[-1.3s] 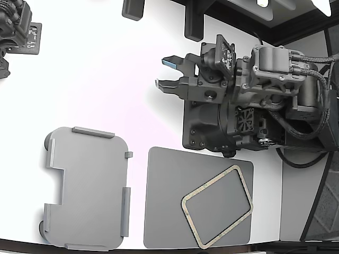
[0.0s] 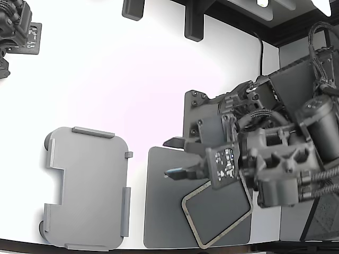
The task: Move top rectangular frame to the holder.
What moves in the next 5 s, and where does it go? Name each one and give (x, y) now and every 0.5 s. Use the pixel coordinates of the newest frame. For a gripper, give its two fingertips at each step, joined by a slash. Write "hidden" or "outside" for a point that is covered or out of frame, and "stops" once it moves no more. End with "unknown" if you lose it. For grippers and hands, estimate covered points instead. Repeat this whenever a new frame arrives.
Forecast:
tan rectangular frame: (218, 206) (218, 206) (218, 206) (218, 206) (218, 206) (219, 207) (219, 207) (219, 208) (209, 232) (178, 249) (123, 219)
right gripper: (165, 173)/(163, 144) (201, 204)/(195, 182) (205, 207)/(200, 188) (205, 204)/(201, 186) (201, 200)/(196, 183) (200, 199)/(196, 185) (200, 198)/(196, 188) (199, 197)/(197, 192) (198, 203)/(196, 199) (179, 205)/(179, 205) (143, 185)/(142, 189)

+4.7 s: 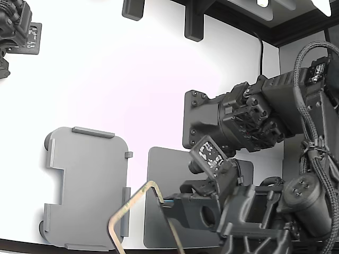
tan rectangular frame: (154, 251) (103, 197) (90, 192) (90, 190) (91, 189) (92, 189) (90, 189) (87, 189) stops
right gripper: (162, 203)/(161, 206) (131, 174)/(129, 177) (119, 168)/(117, 171) (119, 167)/(116, 170) (121, 167)/(119, 170) (121, 166)/(119, 169) (121, 166)/(117, 170) (123, 155)/(116, 162) (144, 99)/(129, 112) (169, 49)/(163, 70) (162, 66)/(156, 88)

